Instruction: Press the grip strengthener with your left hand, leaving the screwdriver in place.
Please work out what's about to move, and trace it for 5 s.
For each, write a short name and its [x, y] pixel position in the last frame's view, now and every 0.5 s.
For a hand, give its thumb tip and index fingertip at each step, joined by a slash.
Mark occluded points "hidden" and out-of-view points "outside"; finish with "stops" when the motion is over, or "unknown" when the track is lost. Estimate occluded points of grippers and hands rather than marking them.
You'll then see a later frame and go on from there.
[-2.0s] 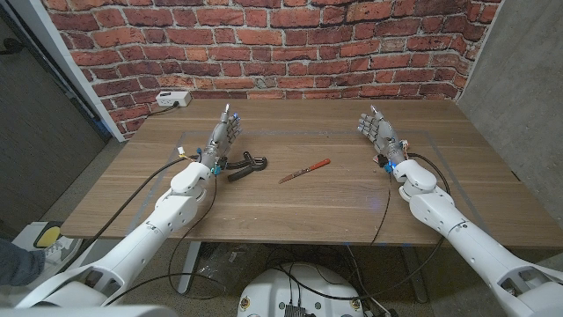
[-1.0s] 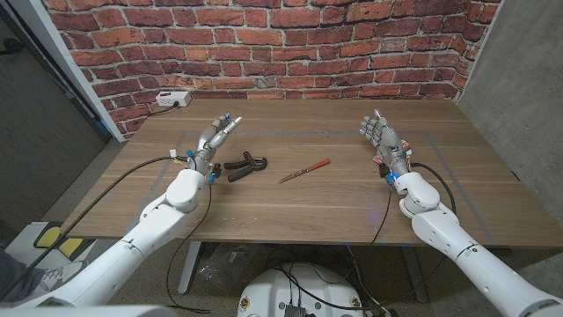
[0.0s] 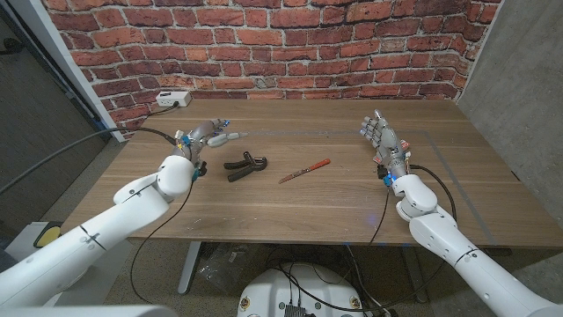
left robot hand: [246, 134]/[230, 122] [246, 139]/[230, 125] [245, 145]/[230, 129] [245, 151]/[230, 133] [243, 162]/[234, 138] [241, 169]/[235, 145] [243, 174]/[237, 150] [245, 177]/[241, 154] [246, 180]/[245, 159] [246, 181]/[247, 162] [248, 180]/[249, 163]

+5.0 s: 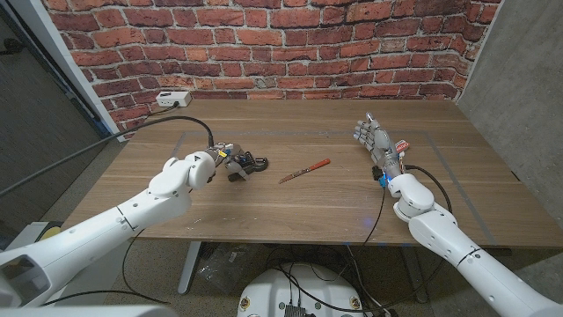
black grip strengthener: [247, 166] [248, 166] [247, 166] [245, 167] [246, 150] [247, 134] [247, 119] [248, 116] [250, 112] stops
left robot hand: [248, 180]/[249, 163] [249, 179]/[250, 163] [247, 180]/[249, 163] [244, 180]/[246, 164] [246, 164]/[247, 146] [248, 148]/[247, 129] [252, 134]/[244, 115] [253, 131]/[245, 112] [255, 128]/[245, 109] stops

